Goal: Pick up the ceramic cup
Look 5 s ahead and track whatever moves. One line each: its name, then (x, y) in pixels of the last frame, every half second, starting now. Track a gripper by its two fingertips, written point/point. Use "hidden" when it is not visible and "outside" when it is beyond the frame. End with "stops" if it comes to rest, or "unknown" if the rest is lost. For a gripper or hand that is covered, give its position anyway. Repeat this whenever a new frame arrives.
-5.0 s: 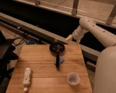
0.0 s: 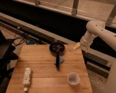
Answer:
robot's right gripper: (74, 52)/(86, 53) (74, 52)/(85, 53) (74, 52)/(85, 53) (76, 57)/(88, 58) (77, 61)/(89, 61) (75, 63)/(87, 62) (74, 65)/(87, 64) (74, 68)/(86, 66) (73, 71)/(86, 68) (73, 73)/(86, 70) (72, 74)/(85, 71)

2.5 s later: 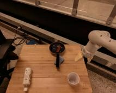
white cup: (73, 79) (73, 79) (73, 79) (73, 79) (73, 79) (73, 79) (73, 79) (73, 79) (73, 79) (73, 79) (70, 79)
robot's right gripper: (75, 63)/(87, 62) (74, 65)/(87, 64) (74, 68)/(86, 66) (73, 71)/(86, 68) (73, 73)/(86, 70) (72, 74)/(85, 71) (71, 75)/(84, 72) (72, 77)/(85, 74) (73, 82)/(86, 79) (72, 82)/(81, 80) (71, 81)/(76, 80)

